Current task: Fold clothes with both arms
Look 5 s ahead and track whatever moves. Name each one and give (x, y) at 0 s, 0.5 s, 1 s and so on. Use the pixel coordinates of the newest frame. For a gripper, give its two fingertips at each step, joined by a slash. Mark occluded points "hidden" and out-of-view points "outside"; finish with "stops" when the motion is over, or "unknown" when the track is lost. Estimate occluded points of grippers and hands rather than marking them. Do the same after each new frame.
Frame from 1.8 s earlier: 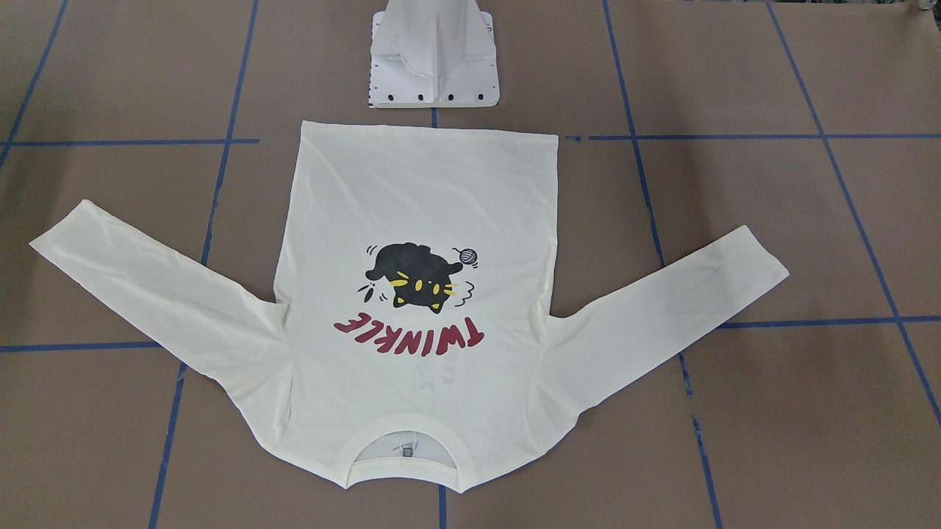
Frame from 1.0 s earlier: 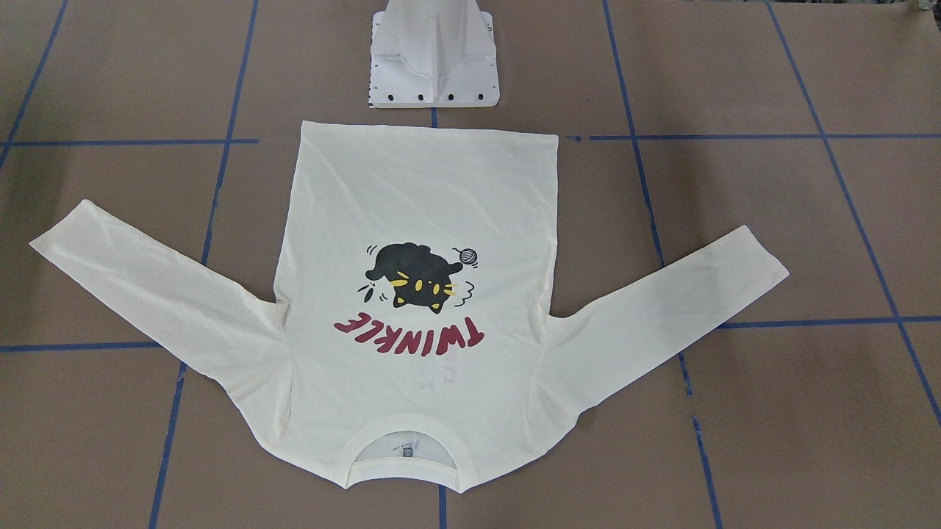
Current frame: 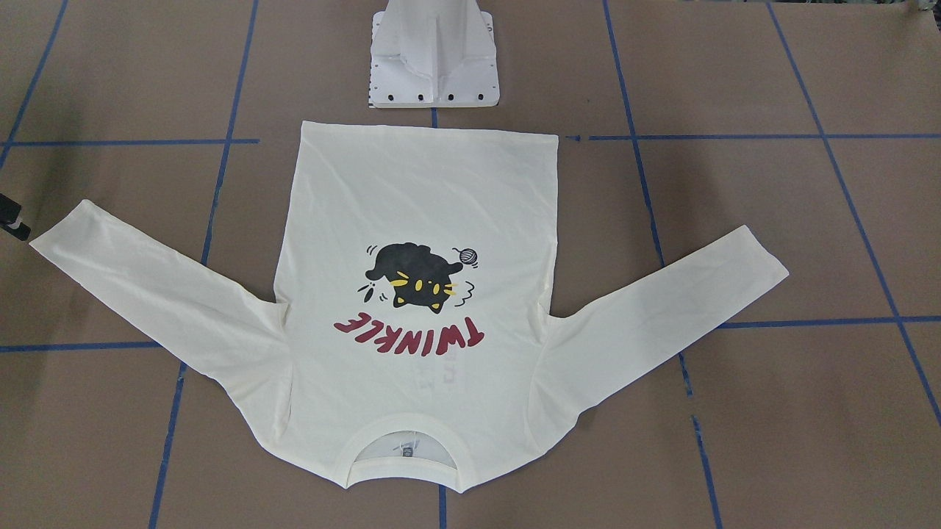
robot's right gripper: (23, 237)/outside (68, 228)/(18, 232) (74, 228)/(24, 232) (84, 227)/(35, 231) (86, 225)/(36, 228) (83, 225)/(39, 228) (85, 227)/(42, 229) (82, 228)/(55, 231) (71, 230)/(70, 230) (78, 231)/(77, 231) (135, 268)/(134, 268)

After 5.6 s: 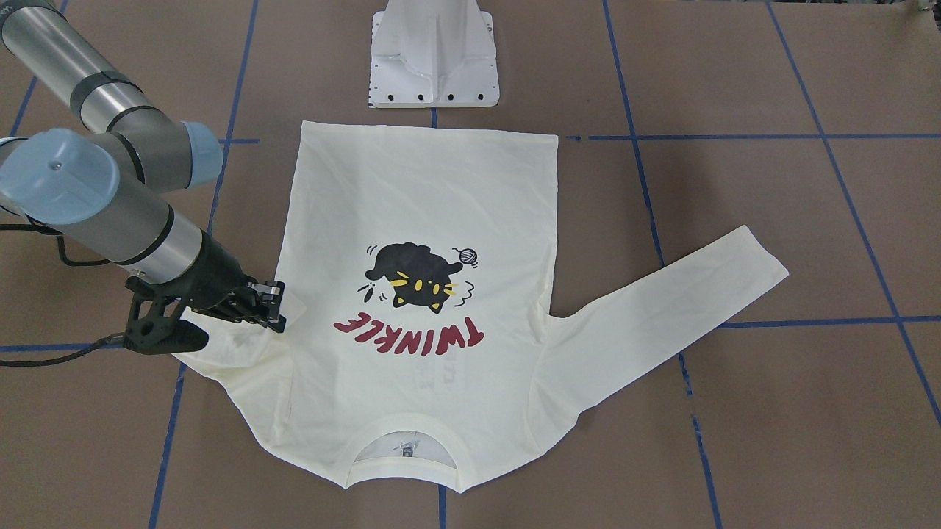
robot's left gripper: outside outside outside outside outside outside/(936, 242) (876, 247)/(828, 252) (776, 239)/(737, 252) stops
robot's right gripper: (277, 326)/(276, 326) (419, 371)/(418, 371) (503, 355)/(502, 355) (538, 344)/(537, 345) (590, 322)/(562, 331) (582, 308)/(521, 321) (443, 291)/(378, 289) (243, 257)/(173, 260) (197, 243)/(126, 248) stops

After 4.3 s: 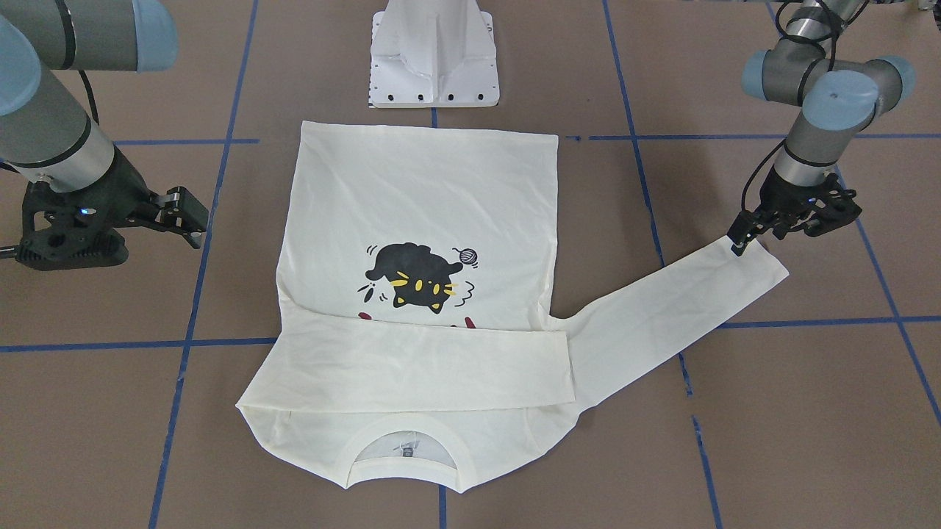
white long-sleeved shirt with cat print: (448, 310) (448, 310) (448, 310) (450, 309) (451, 307) (445, 308) (437, 308) (428, 307) (423, 307) stops
robot's left gripper: (775, 238)/(737, 253) (776, 239)/(738, 254) (771, 242)/(741, 254) (759, 249)/(748, 253) (747, 249)/(746, 250) (714, 270)/(713, 270) (636, 311)/(634, 312) (511, 351)/(509, 352) (344, 340)/(342, 340) (308, 335)/(306, 336) (268, 311)/(252, 315)
robot's right gripper: (196, 243)/(125, 248) (198, 243)/(127, 247) (199, 241)/(128, 246) (199, 241)/(128, 246) (198, 242)/(127, 246) (180, 231)/(110, 235) (136, 224)/(66, 225) (105, 225)/(36, 226) (99, 226)/(30, 227) stops

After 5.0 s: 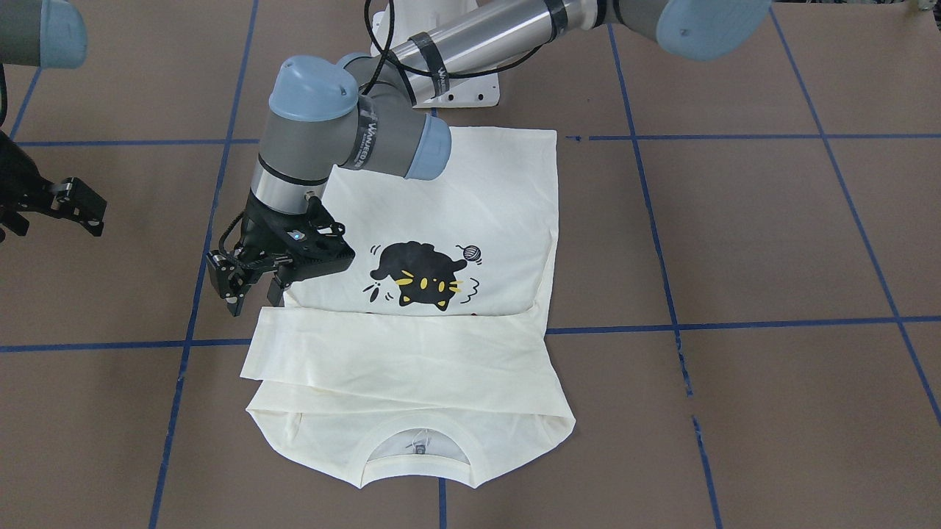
robot's left gripper: (268, 308)/(246, 313) (298, 298)/(237, 307) (386, 289)/(329, 295) (519, 242)/(464, 240) (583, 202)/(529, 196) (584, 197)/(530, 190) stops
robot's right gripper: (98, 231)/(29, 230) (102, 230)/(33, 230) (143, 226)/(79, 225) (245, 201)/(191, 195) (323, 154)/(278, 148) (326, 134)/(283, 127) (331, 131)/(293, 126) (326, 138)/(290, 133) (320, 141)/(294, 137) (311, 140)/(306, 139) (312, 136)/(311, 136)

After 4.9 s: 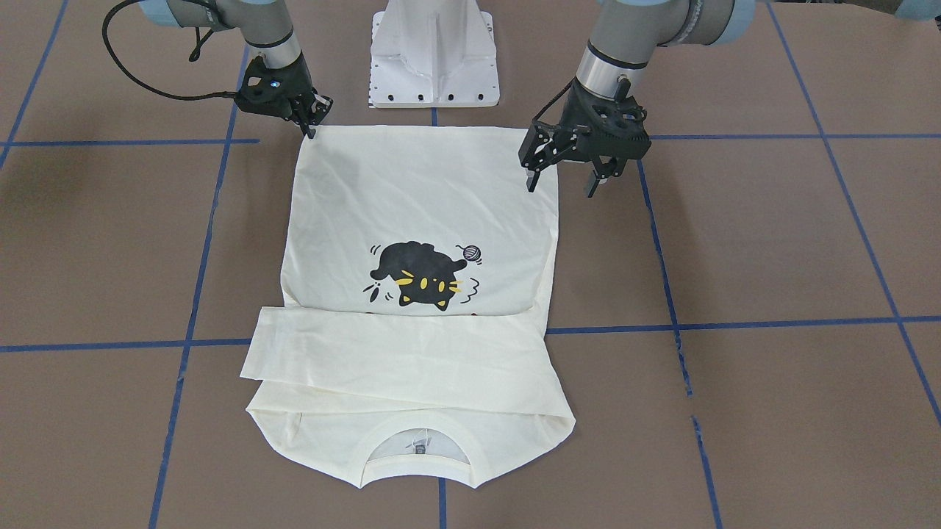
white long-sleeved shirt with cat print: (416, 306) (416, 306) (416, 306) (416, 306) (416, 306) (416, 306) (416, 306) (416, 305) (415, 303) (415, 299) (419, 249)
robot's left gripper: (584, 195)/(531, 189) (552, 155)/(508, 158) (559, 143)/(521, 151) (567, 141)/(531, 149) (568, 139)/(534, 148) (567, 138)/(536, 146) (562, 138)/(538, 144) (552, 140)/(542, 142) (545, 137)/(543, 138) (538, 120)/(537, 120) (520, 61)/(519, 61)
robot's right gripper: (311, 138)/(310, 138) (307, 136)/(306, 135) (309, 134)/(307, 134) (310, 134)/(309, 134) (309, 136)/(308, 135) (309, 136)/(308, 136) (308, 137)/(306, 137) (306, 138)/(305, 138) (305, 139)/(303, 138) (294, 134)/(293, 134) (282, 92)/(281, 92)

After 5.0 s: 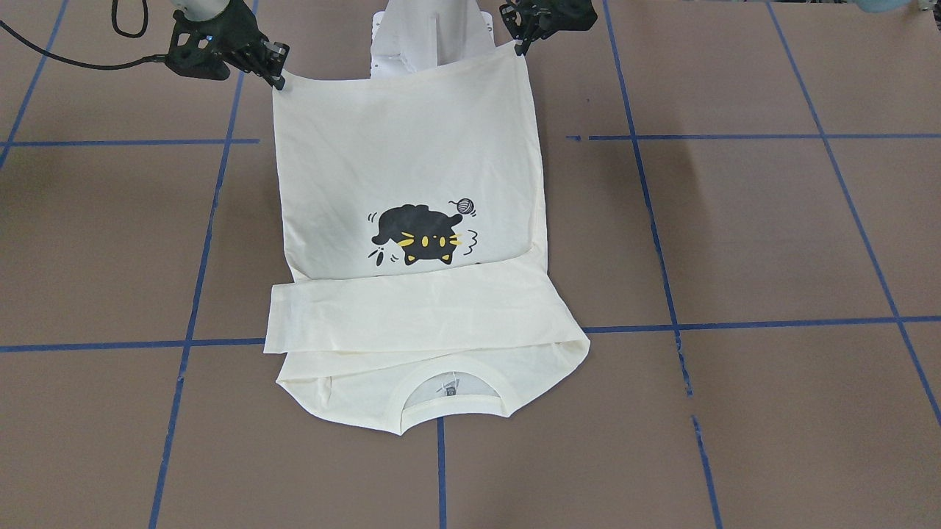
white long-sleeved shirt with cat print: (419, 245) (423, 240) (426, 235) (430, 236) (432, 263) (433, 277) stops
robot's left gripper: (519, 56)/(518, 56) (517, 14)/(516, 13) (524, 27)/(524, 27) (543, 69)/(542, 69) (555, 134)/(554, 134) (575, 217)/(575, 218) (586, 266)/(586, 266) (590, 283)/(589, 283) (585, 284)/(584, 284) (582, 287)/(582, 288) (585, 296)/(584, 296)
robot's right gripper: (282, 88)/(281, 88) (275, 50)/(274, 50) (278, 83)/(277, 83) (281, 152)/(280, 152) (280, 224)/(279, 224) (281, 286)/(279, 286) (278, 310)/(277, 310) (280, 335)/(279, 334) (293, 334)/(292, 334) stops

